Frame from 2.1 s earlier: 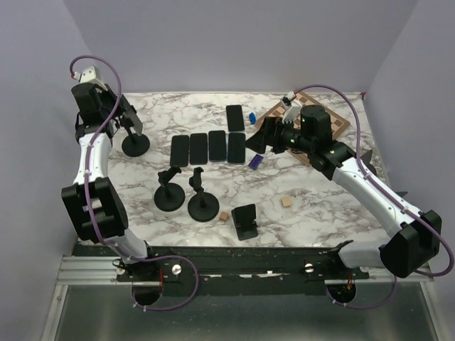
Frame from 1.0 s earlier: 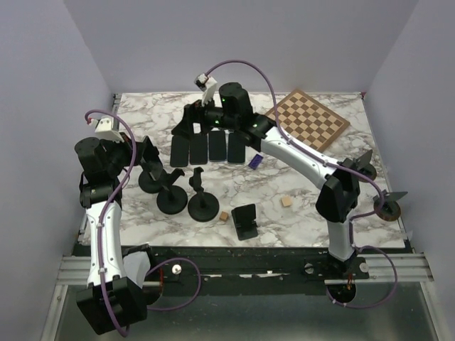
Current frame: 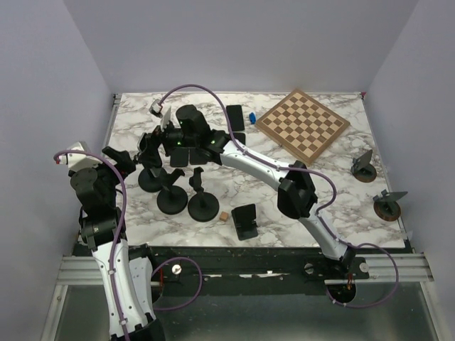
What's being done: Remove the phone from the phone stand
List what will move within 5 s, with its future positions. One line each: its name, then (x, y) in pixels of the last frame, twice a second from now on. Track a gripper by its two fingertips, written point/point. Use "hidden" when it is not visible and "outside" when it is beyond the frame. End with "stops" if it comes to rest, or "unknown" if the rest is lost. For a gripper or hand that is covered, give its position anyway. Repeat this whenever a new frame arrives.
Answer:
black phone with silver edge: (153, 161) (153, 161) (153, 161) (154, 159) (155, 161) (155, 162) (155, 163) (156, 164) (158, 163) (163, 155) (171, 141)
black round-base phone stand: (150, 174) (150, 174) (150, 174) (150, 172) (149, 174) (149, 175) (148, 179) (147, 184) (144, 186) stops
robot's left gripper: (104, 164)/(125, 151) (107, 164)/(127, 152) (111, 163)/(130, 152) (137, 166)/(153, 159) (146, 157)/(156, 154) (149, 154)/(155, 152) (149, 158)/(154, 157) (150, 161)/(155, 161) (148, 163)/(153, 162) (147, 162)/(147, 162) (143, 159)/(154, 158)
robot's right gripper: (139, 159)/(150, 142) (134, 154)/(145, 137) (137, 157)/(145, 143) (142, 148)/(152, 138) (142, 148)/(151, 139) (142, 148)/(151, 139) (145, 151)/(151, 142) (149, 155)/(148, 148) (157, 158)/(152, 152) (147, 143)/(147, 136) (160, 124)/(173, 121)

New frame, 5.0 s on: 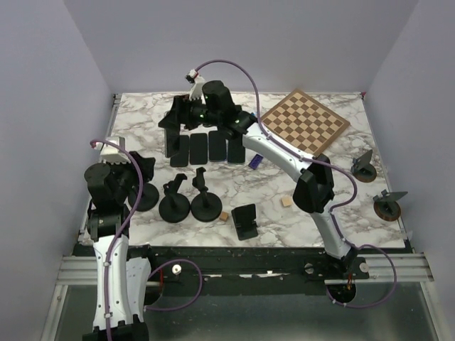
black phone with silver edge: (171, 141) (194, 143) (197, 146) (195, 147) (195, 147) (196, 126) (204, 103) (208, 103) (213, 112) (215, 113) (218, 114)
robot's left gripper: (143, 158)/(154, 157) (178, 144)/(188, 147) (192, 140)/(196, 141) (179, 141)/(187, 142) (192, 144)/(192, 144) (194, 131)/(194, 131) (202, 103)/(202, 103) (205, 103)/(205, 103) (210, 114)/(210, 114) (212, 113)/(214, 112) (208, 112)/(213, 107)
robot's right gripper: (161, 124)/(174, 120) (182, 128)/(198, 128) (184, 129)/(200, 130) (183, 129)/(199, 130) (183, 129)/(198, 130) (222, 111)/(238, 117) (255, 118)/(273, 122) (255, 128)/(273, 132) (255, 139)/(273, 143) stops

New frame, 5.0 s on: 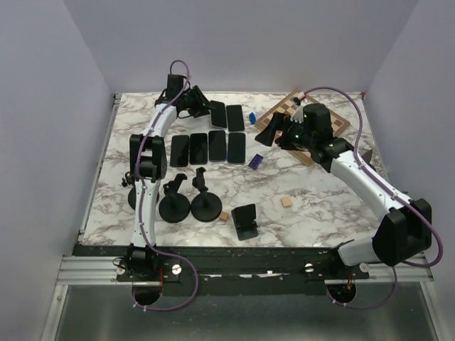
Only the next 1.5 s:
robot's left gripper: (208, 112)/(213, 107) (194, 82)/(203, 77) (189, 97)/(203, 98) (154, 150)/(176, 163)
robot's right gripper: (257, 138)/(275, 141) (264, 139)/(282, 142) (287, 142)/(308, 145) (324, 144)/(346, 148)

